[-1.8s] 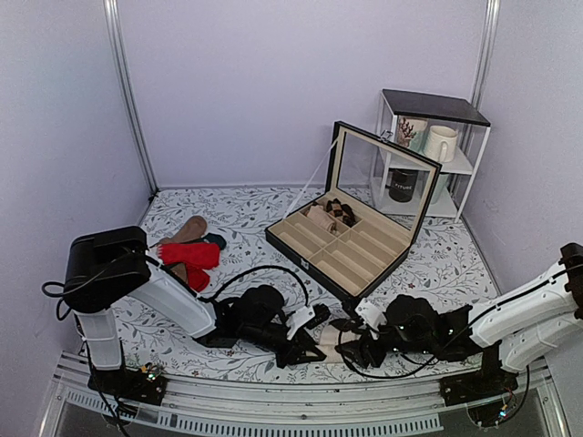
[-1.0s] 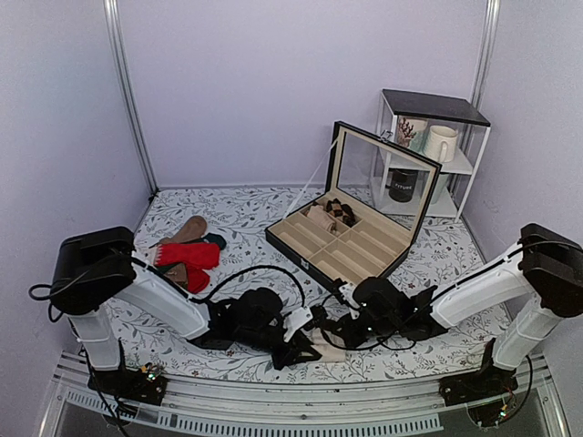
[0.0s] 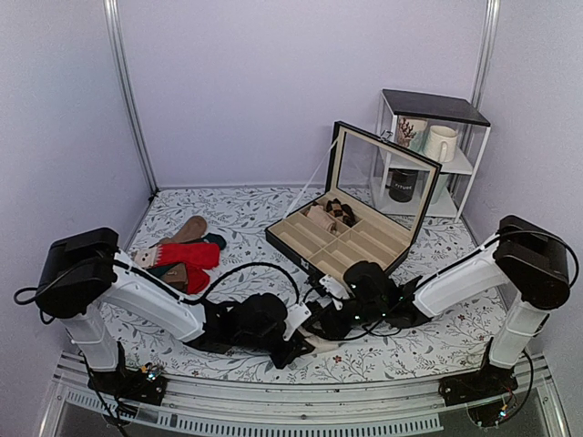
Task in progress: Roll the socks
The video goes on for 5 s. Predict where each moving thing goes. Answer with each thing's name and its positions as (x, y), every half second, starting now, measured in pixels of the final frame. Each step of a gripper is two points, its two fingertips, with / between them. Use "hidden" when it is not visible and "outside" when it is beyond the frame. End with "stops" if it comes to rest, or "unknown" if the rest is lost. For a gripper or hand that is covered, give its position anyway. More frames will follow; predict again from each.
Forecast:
cream sock with brown toe: (318, 336) (321, 333) (322, 332) (321, 333) (320, 335) (321, 338) (322, 339) (326, 341) (327, 342) (332, 344) (335, 346)
robot's left gripper: (307, 352)/(308, 353) (309, 352)/(310, 354) (310, 352)/(311, 354) (310, 352)/(311, 353) (279, 325)/(298, 356) (295, 332)/(302, 368) (309, 344)/(311, 377) (319, 345)/(321, 364) (320, 348)/(323, 366) (326, 351)/(328, 360) (325, 355)/(326, 357)
robot's right gripper: (307, 327)/(318, 318) (331, 336)/(338, 312) (325, 351)/(329, 327) (326, 346)/(327, 339) (326, 347)/(327, 344) (328, 352)/(330, 349) (330, 353)/(331, 351) (331, 353)/(332, 351) stops

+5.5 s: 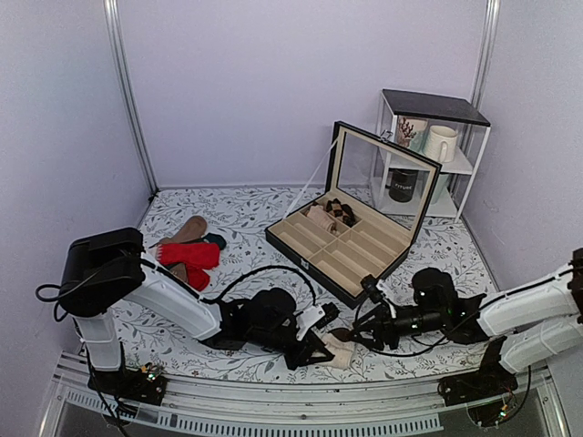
cream sock with brown toe: (338, 349) (339, 350) (339, 351) (337, 350) (330, 350) (329, 352) (331, 354) (343, 353) (353, 352) (351, 352) (339, 348)
robot's left gripper: (327, 361)/(328, 363) (328, 363)/(328, 364) (328, 363)/(329, 365) (325, 356)/(328, 360) (292, 343)/(300, 367) (319, 346)/(321, 374) (320, 353)/(321, 372) (327, 360)/(327, 362) (340, 361)/(340, 363) (340, 361)/(341, 363) (321, 356)/(322, 358)
robot's right gripper: (348, 337)/(353, 327) (349, 360)/(354, 340) (337, 369)/(344, 347) (336, 361)/(338, 356) (334, 361)/(336, 358) (332, 363)/(334, 361) (334, 364)/(336, 362) (337, 363)/(341, 360) (360, 336)/(373, 329) (359, 342)/(371, 339) (323, 333)/(323, 333)

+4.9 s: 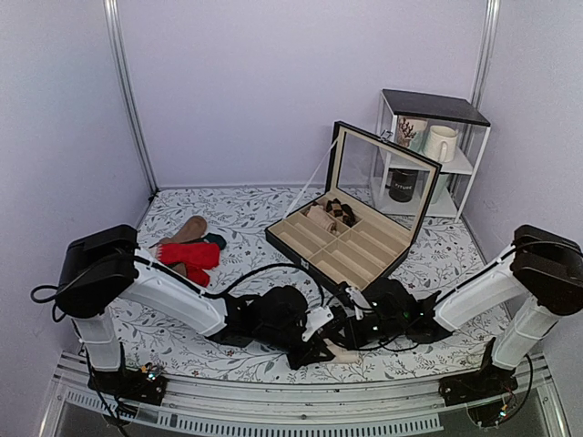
cream sock with brown toe: (341, 349) (333, 344) (332, 343) (331, 343) (331, 343) (324, 345) (320, 347) (320, 348) (320, 348) (321, 348) (326, 347)
robot's left gripper: (327, 358)/(328, 360) (319, 354)/(320, 356) (318, 354)/(320, 356) (319, 355)/(320, 356) (318, 354)/(320, 356) (307, 345)/(312, 352) (289, 336)/(299, 368) (309, 343)/(313, 376) (311, 342)/(315, 362) (317, 352)/(317, 353) (319, 352)/(320, 353)
robot's right gripper: (329, 337)/(329, 337) (320, 327)/(331, 322) (346, 337)/(352, 319) (340, 350)/(343, 329) (337, 357)/(339, 340) (329, 353)/(330, 349) (328, 356)/(330, 354) (326, 356)/(328, 355) (327, 357)/(329, 355) (329, 357)/(331, 355) (332, 353)/(337, 347)

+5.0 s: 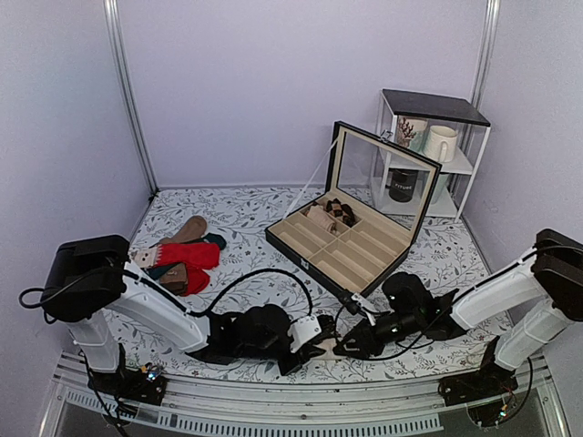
robot's left gripper: (320, 352)/(321, 354) (320, 352)/(321, 354) (322, 353)/(323, 355) (322, 353)/(323, 355) (323, 355)/(323, 357) (323, 356)/(324, 357) (323, 356)/(324, 357) (324, 356)/(325, 358) (325, 356)/(326, 358) (321, 348)/(324, 354) (294, 341)/(299, 361)
robot's right gripper: (335, 352)/(340, 345) (342, 362)/(344, 340) (335, 361)/(337, 338) (328, 360)/(331, 341) (330, 360)/(335, 343) (341, 366)/(349, 343) (342, 366)/(349, 342) (341, 361)/(348, 337) (337, 361)/(341, 344) (335, 356)/(336, 351) (331, 357)/(333, 353)

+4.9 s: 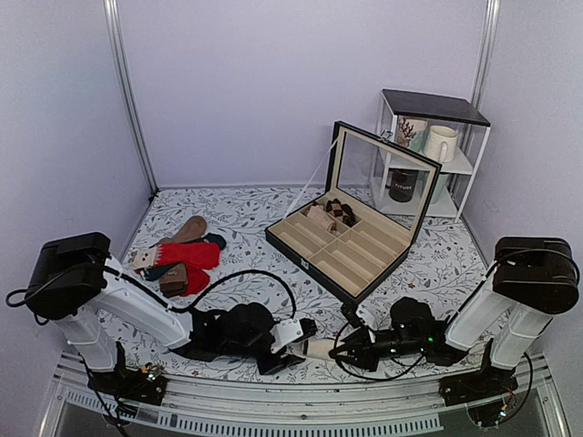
cream sock with brown toe: (321, 349) (318, 350) (316, 351) (320, 349) (326, 347) (332, 346) (334, 345) (337, 344) (338, 345) (347, 309) (364, 240)
robot's left gripper: (297, 342)/(303, 361) (308, 330)/(313, 352) (311, 344)/(313, 358) (314, 347)/(315, 355) (320, 347)/(322, 353) (321, 347)/(323, 353) (325, 346)/(327, 352) (327, 346)/(328, 352) (328, 347)/(329, 352) (292, 329)/(304, 365) (276, 317)/(292, 352)
robot's right gripper: (332, 356)/(334, 352) (327, 359)/(329, 355) (327, 358)/(330, 355) (328, 358)/(330, 355) (335, 353)/(349, 338) (342, 344)/(357, 325) (336, 352)/(351, 335) (333, 348)/(343, 338) (338, 347)/(340, 345) (339, 339)/(341, 337) (365, 240)/(368, 239)

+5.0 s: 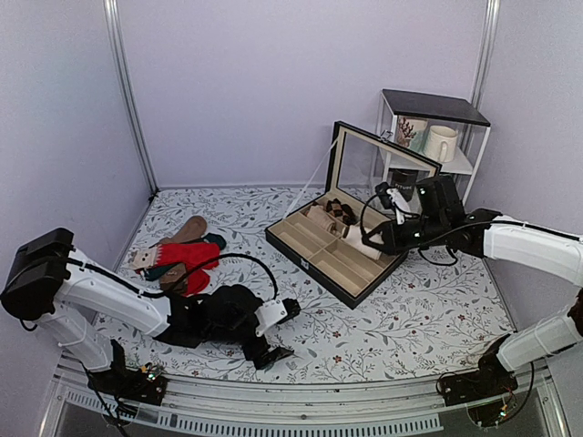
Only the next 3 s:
cream sock with brown toe: (363, 242) (373, 235) (379, 234) (379, 238) stops
robot's right gripper: (365, 240)/(368, 239) (380, 235)/(383, 233) (382, 229)/(385, 228) (382, 238)/(385, 237) (379, 245)/(389, 241) (376, 241)/(391, 238) (374, 226)/(399, 222)

